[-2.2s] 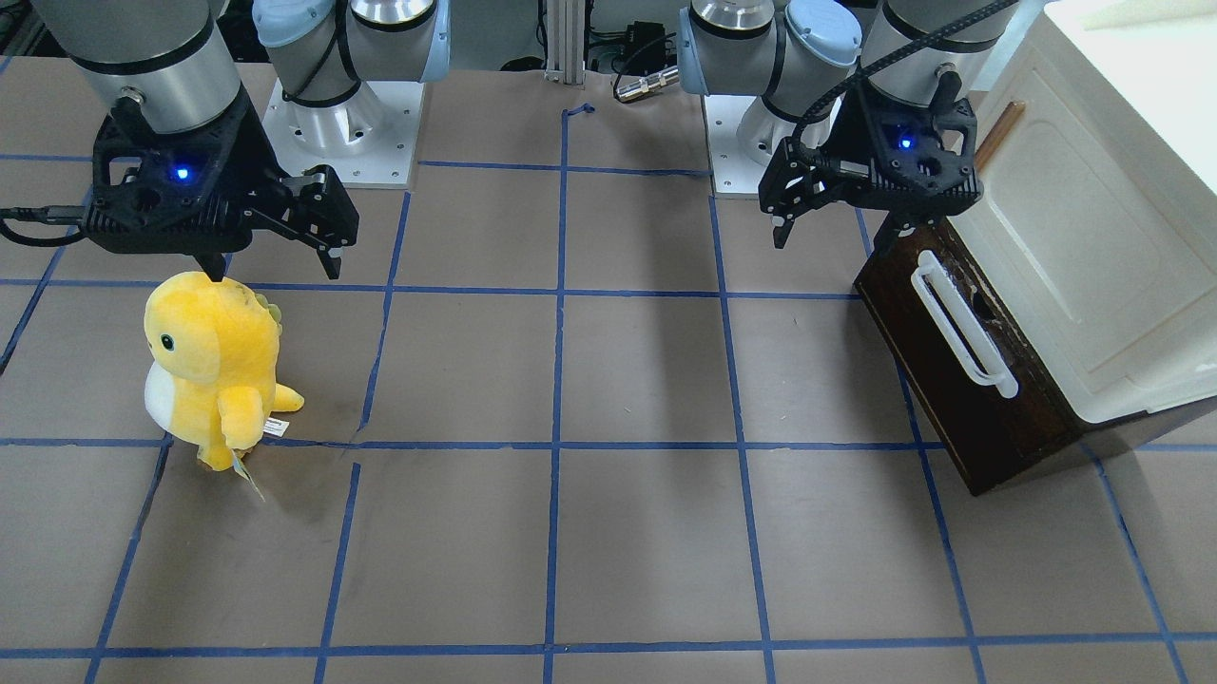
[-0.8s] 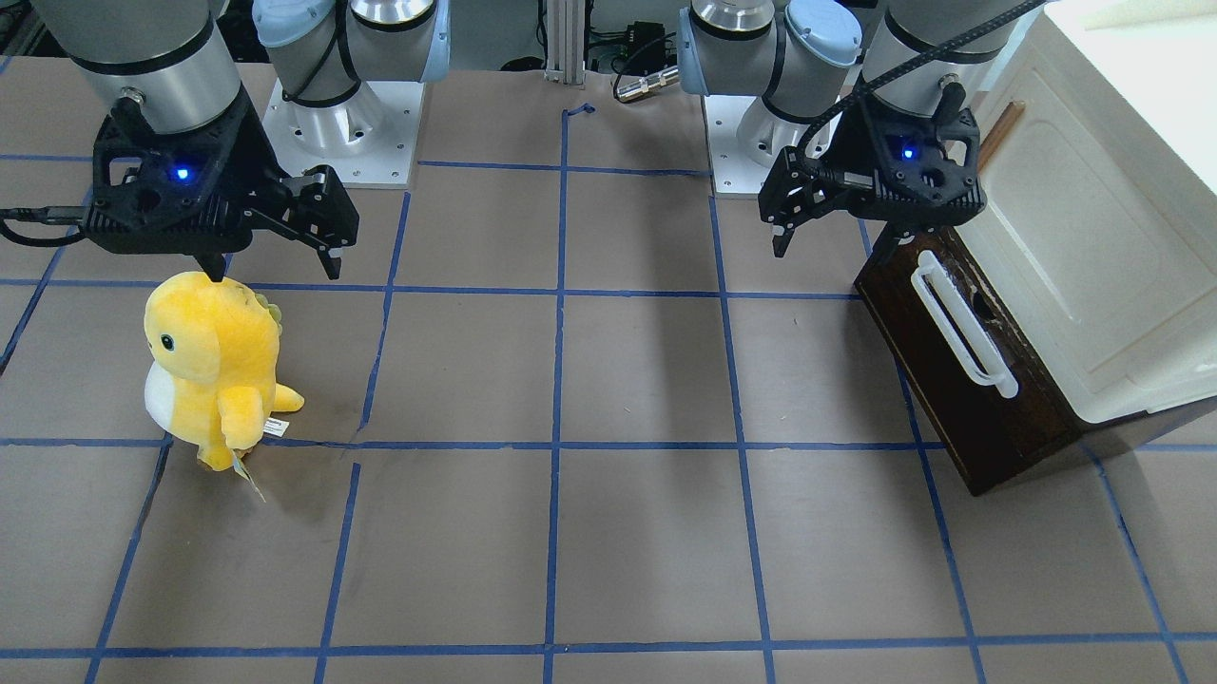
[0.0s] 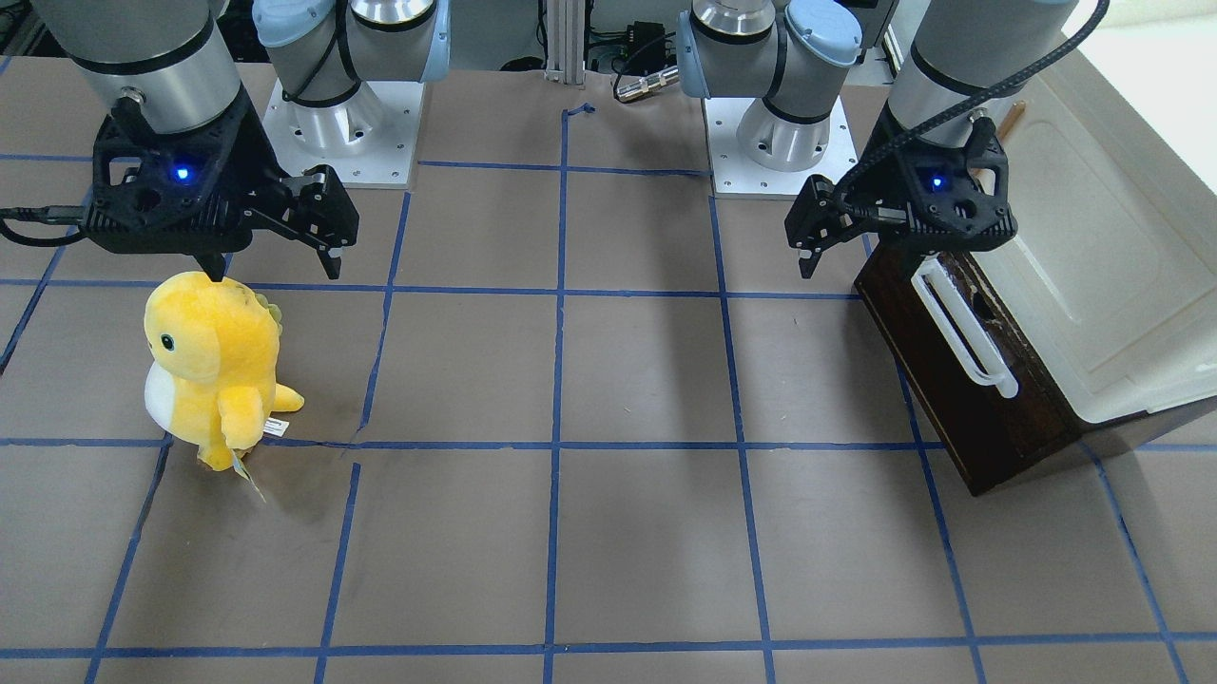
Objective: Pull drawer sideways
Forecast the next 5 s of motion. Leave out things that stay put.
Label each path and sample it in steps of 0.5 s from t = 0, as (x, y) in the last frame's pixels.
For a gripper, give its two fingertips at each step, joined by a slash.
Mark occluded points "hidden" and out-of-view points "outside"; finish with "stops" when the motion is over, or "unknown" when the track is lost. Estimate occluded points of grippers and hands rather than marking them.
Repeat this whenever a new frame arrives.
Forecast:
robot's left gripper: (915, 303)/(820, 300) (935, 333)/(845, 347) (948, 373)/(865, 398) (973, 396)/(894, 426) (992, 396)/(916, 428) (992, 389)/(924, 421) (983, 384)/(920, 417) (994, 376)/(930, 409) (987, 378)/(936, 405) (988, 371)/(936, 397) (987, 371)/(939, 395)

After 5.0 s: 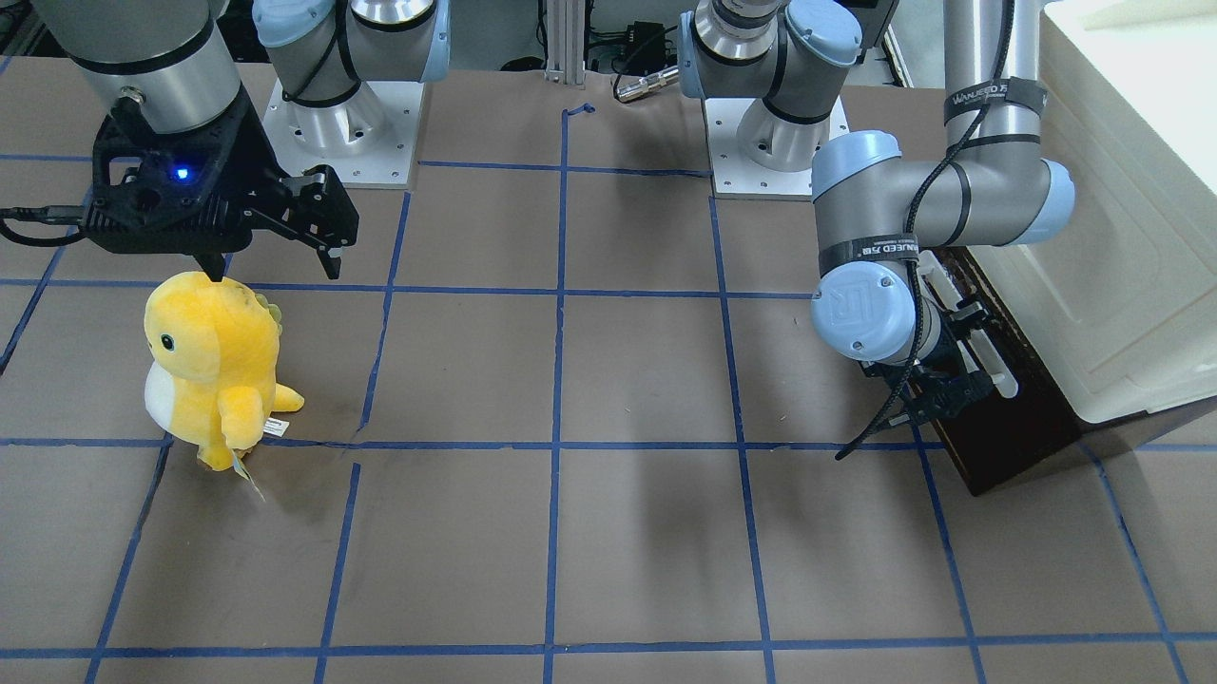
robot's left gripper: (987, 371)/(939, 395) (985, 372)/(945, 392) (988, 370)/(953, 388) (985, 373)/(964, 383) (982, 369)/(969, 375) (981, 370)/(968, 376) (980, 373)/(967, 379) (973, 374)/(961, 381) (966, 375)/(954, 382) stops

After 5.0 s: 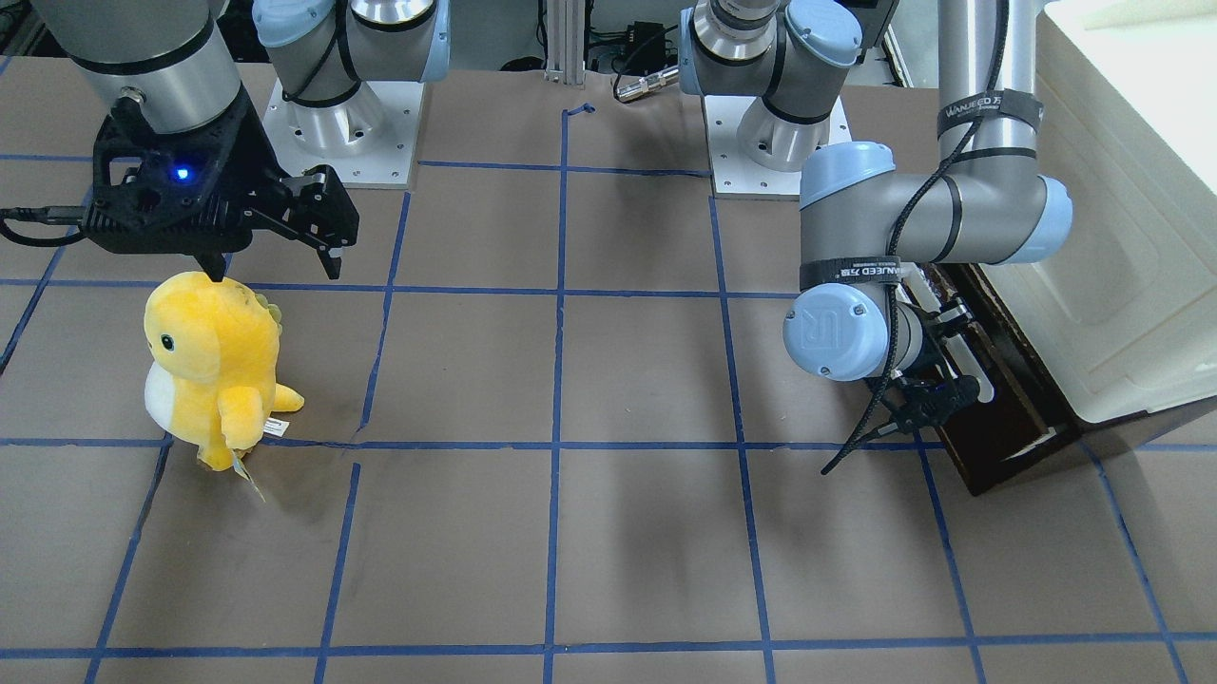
dark brown drawer with white handle: (1015, 338) (1009, 340) (1000, 343) (992, 345) (982, 348) (975, 349) (970, 350) (968, 352) (961, 353) (955, 354) (951, 355)
robot's left gripper: (961, 375)/(949, 382) (953, 376)/(941, 383) (945, 378)/(934, 385) (933, 380)/(922, 387) (922, 383)/(911, 390) (916, 383)/(904, 390) (910, 386)/(899, 393) (905, 389)/(894, 396) (896, 391)/(885, 398) (890, 394)/(879, 402) (898, 389)/(868, 408)

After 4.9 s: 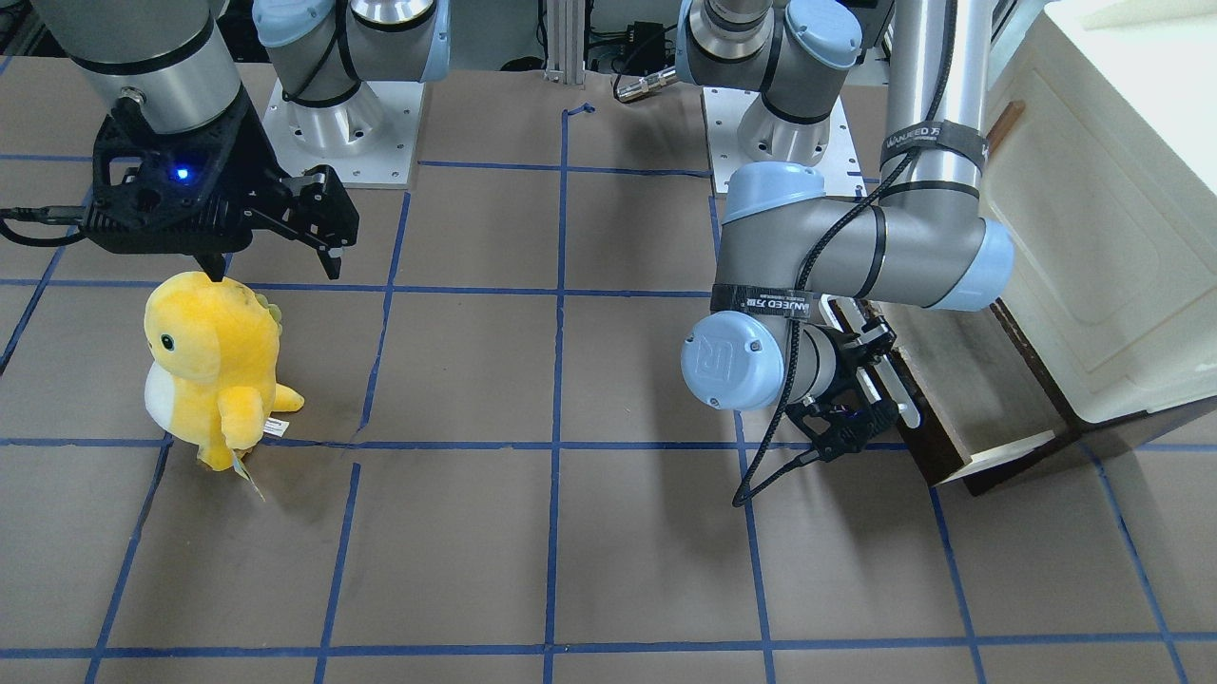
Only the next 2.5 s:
robot's left gripper: (893, 392)/(873, 405) (906, 376)/(844, 416) (907, 362)/(821, 400) (931, 316)/(823, 338) (940, 291)/(832, 296) (922, 301)/(819, 300)

